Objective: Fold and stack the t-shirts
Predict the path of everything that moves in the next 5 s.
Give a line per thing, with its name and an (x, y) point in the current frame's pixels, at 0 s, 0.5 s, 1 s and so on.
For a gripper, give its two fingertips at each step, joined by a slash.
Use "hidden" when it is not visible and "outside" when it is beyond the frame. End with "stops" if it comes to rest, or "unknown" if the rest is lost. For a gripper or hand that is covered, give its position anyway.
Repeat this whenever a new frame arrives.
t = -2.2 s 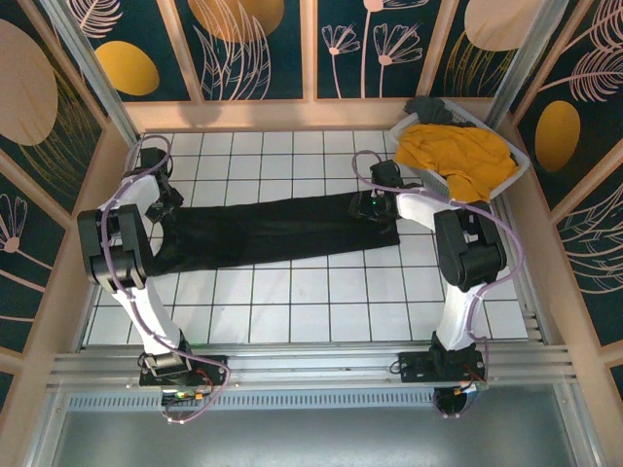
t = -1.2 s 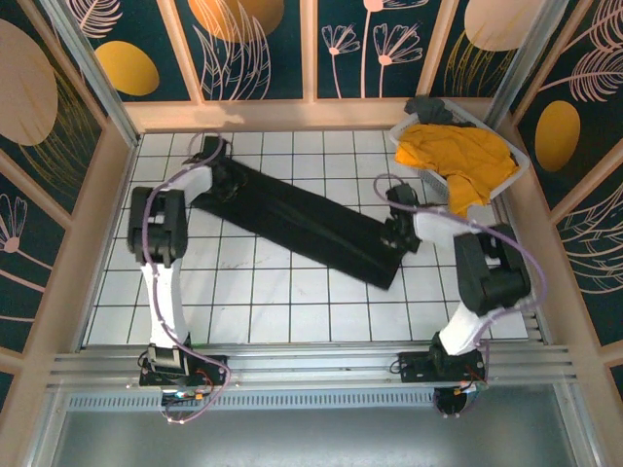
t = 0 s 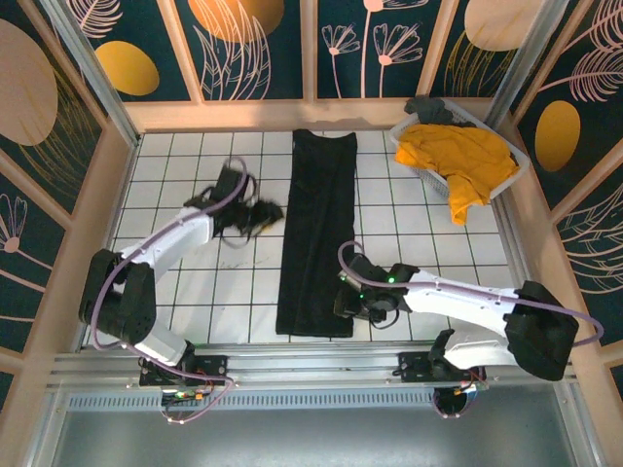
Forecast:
black t-shirt: (318, 234) (319, 234) (319, 234) (320, 229) (322, 206) (321, 192) (321, 192) (321, 192) (321, 191) (320, 210) (319, 222)
robot's left gripper: (256, 219)/(268, 213) (257, 312)/(273, 309) (267, 315)/(275, 313) (275, 310)/(276, 310) (275, 245)/(276, 244) (273, 199)/(278, 196) (256, 224)/(269, 216) (267, 243)/(280, 231) (277, 239)/(278, 239) (273, 252)/(273, 251) (269, 241)/(269, 240)
robot's right gripper: (354, 295)/(373, 299) (344, 312)/(358, 315) (350, 309)/(353, 310) (352, 305)/(353, 305) (357, 245)/(358, 245) (358, 198)/(364, 200) (365, 193)/(394, 205) (356, 232)/(375, 245) (362, 228)/(362, 229) (360, 250)/(360, 250) (361, 247)/(361, 248)

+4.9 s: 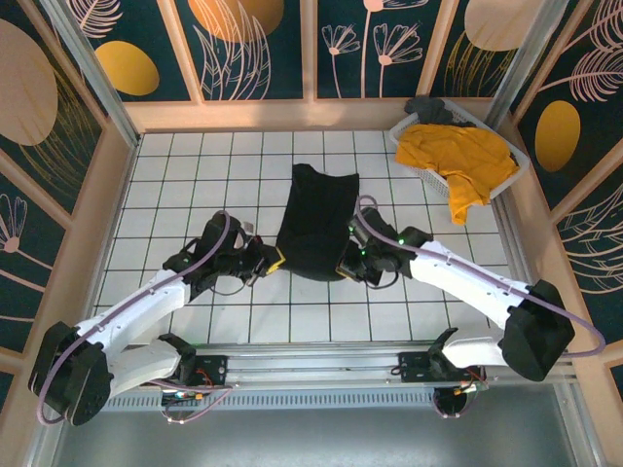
black t-shirt: (319, 225) (319, 211) (319, 197) (319, 197) (319, 196) (301, 187) (212, 175) (192, 174) stops
robot's left gripper: (268, 250)/(269, 249) (272, 196)/(272, 196) (281, 163)/(290, 152) (279, 205)/(291, 192) (306, 227)/(314, 209) (299, 204)/(299, 203) (197, 191)/(197, 190) (173, 201)/(187, 175) (111, 205)/(134, 172) (135, 251)/(168, 234) (139, 239)/(171, 223)
robot's right gripper: (358, 260)/(359, 260) (369, 203)/(369, 203) (366, 163)/(381, 176) (384, 165)/(405, 181) (390, 212)/(405, 231) (389, 206)/(403, 224) (380, 204)/(394, 221) (377, 185)/(398, 207) (439, 165)/(465, 191) (450, 236)/(483, 251) (446, 217)/(478, 231)

